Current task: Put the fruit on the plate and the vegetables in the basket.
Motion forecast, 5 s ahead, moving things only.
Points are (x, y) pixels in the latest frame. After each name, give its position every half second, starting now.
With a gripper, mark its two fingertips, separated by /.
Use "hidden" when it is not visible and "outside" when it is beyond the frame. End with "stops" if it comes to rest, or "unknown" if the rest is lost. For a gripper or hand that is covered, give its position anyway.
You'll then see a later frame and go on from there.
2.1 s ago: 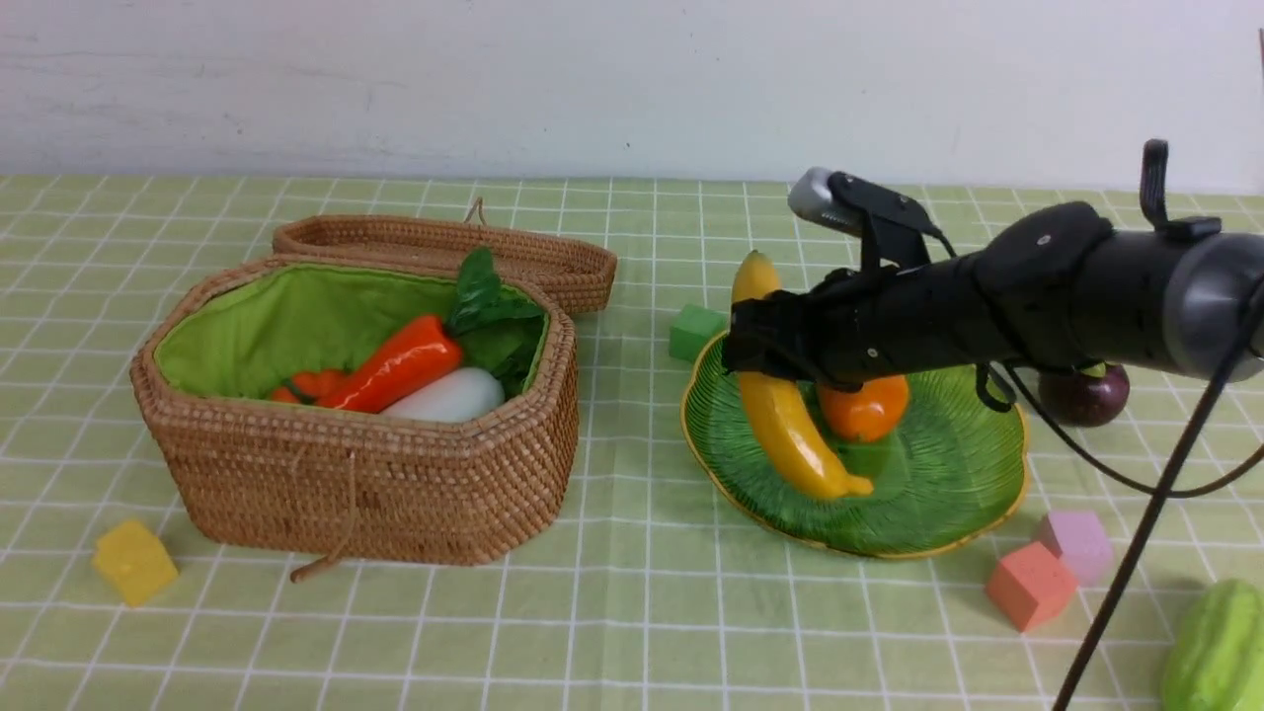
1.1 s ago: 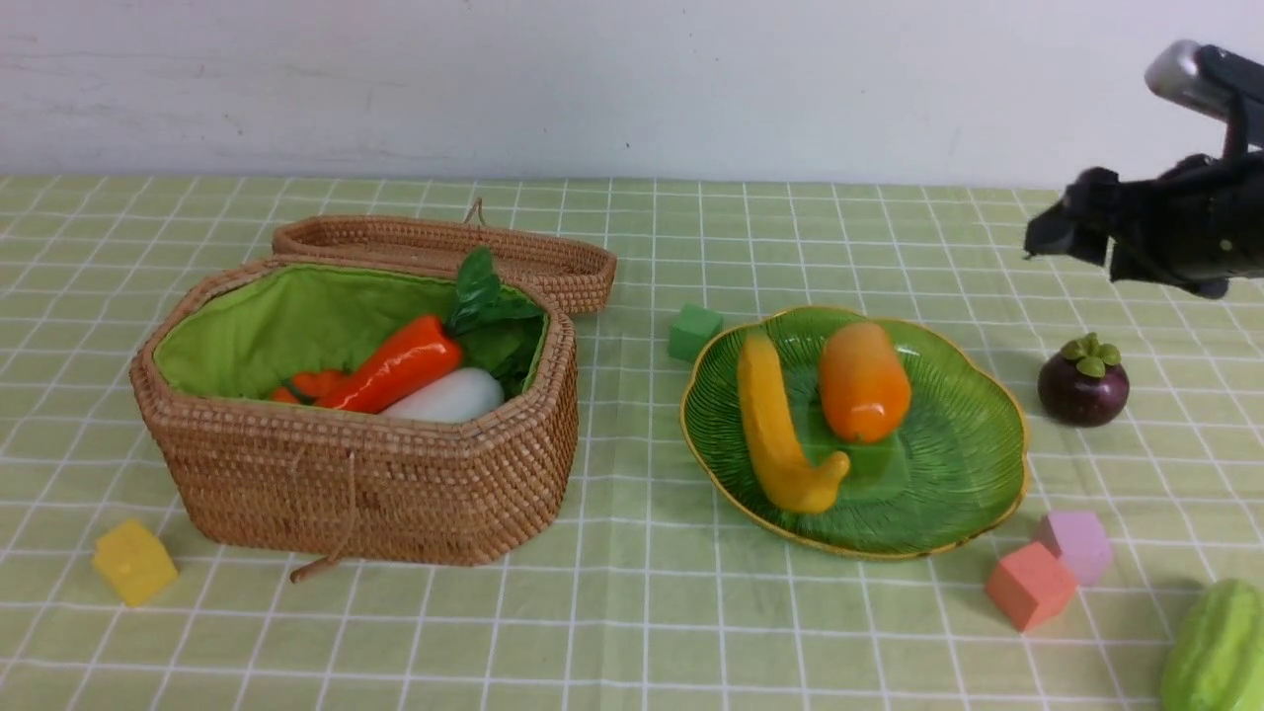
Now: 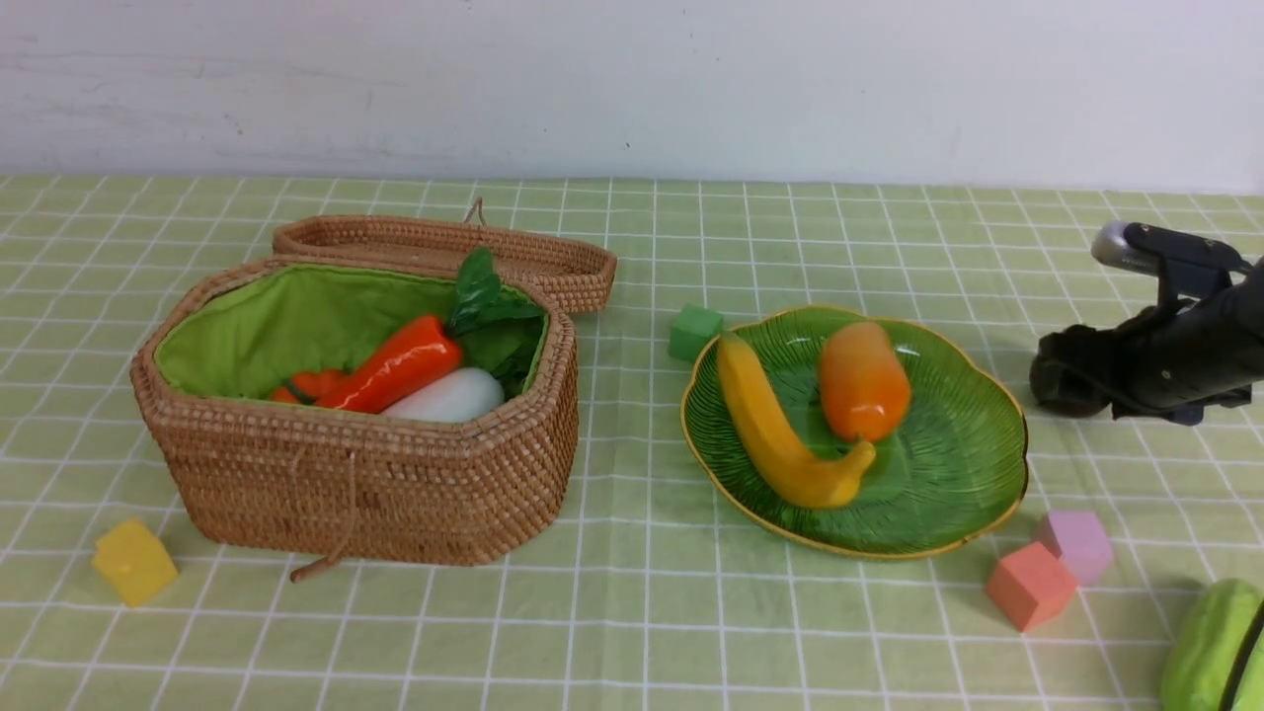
dark purple mangosteen: (1072, 377) (1062, 350) (979, 405) (938, 437) (940, 444) stops
light green gourd: (1215, 654) (1215, 654) (1215, 654) (1215, 654) (1215, 654) (1217, 601) (1222, 487) (998, 363) (739, 236) (484, 130) (346, 250)
robot's right gripper: (1039, 389)/(1105, 401) (1024, 347)/(1092, 351) (911, 434)/(971, 425) (949, 426)/(1039, 429) (1203, 484)/outside (1155, 654)/outside (1160, 561)/(1245, 605) (698, 3)/outside (291, 85)/(378, 46) (466, 186)/(545, 157) (278, 315)/(339, 268)

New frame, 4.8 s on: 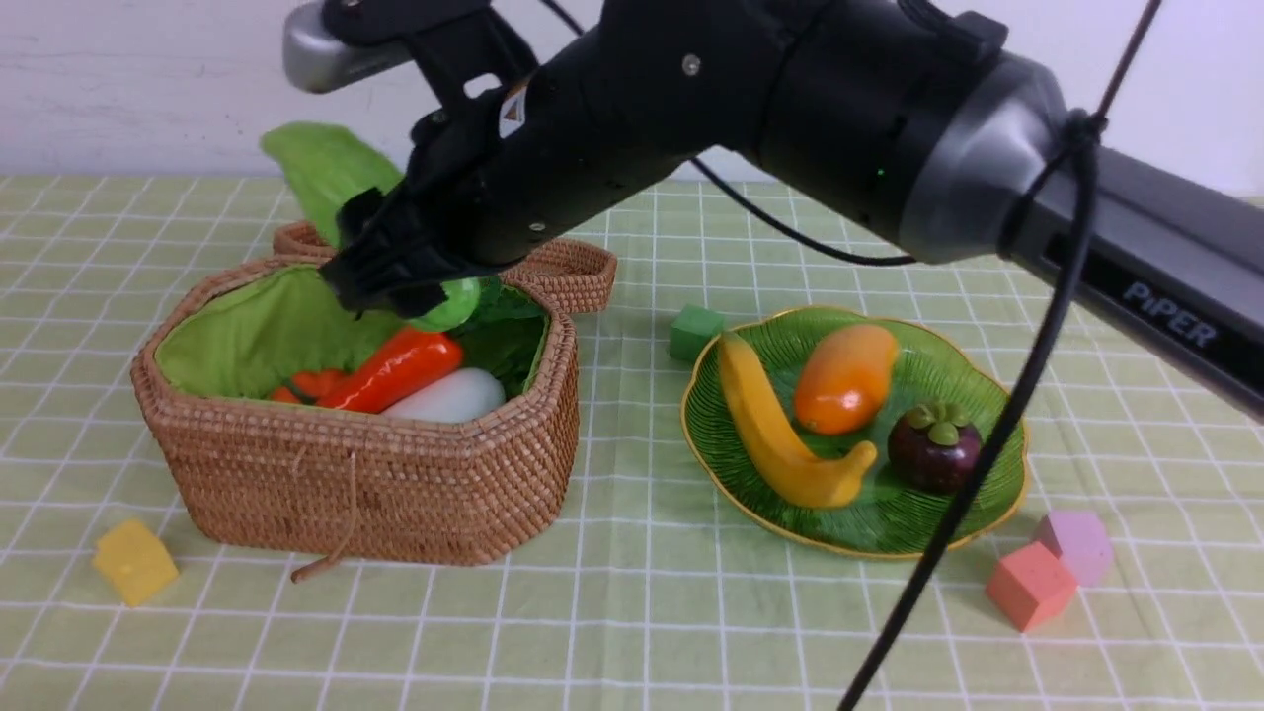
light green gourd: (371, 225) (317, 277) (340, 324) (348, 321) stops
robot's right gripper: (350, 288)/(418, 244) (280, 324)/(342, 287) (274, 331)/(365, 290) (710, 47)/(720, 44) (1182, 212)/(1182, 212) outside outside outside outside outside outside

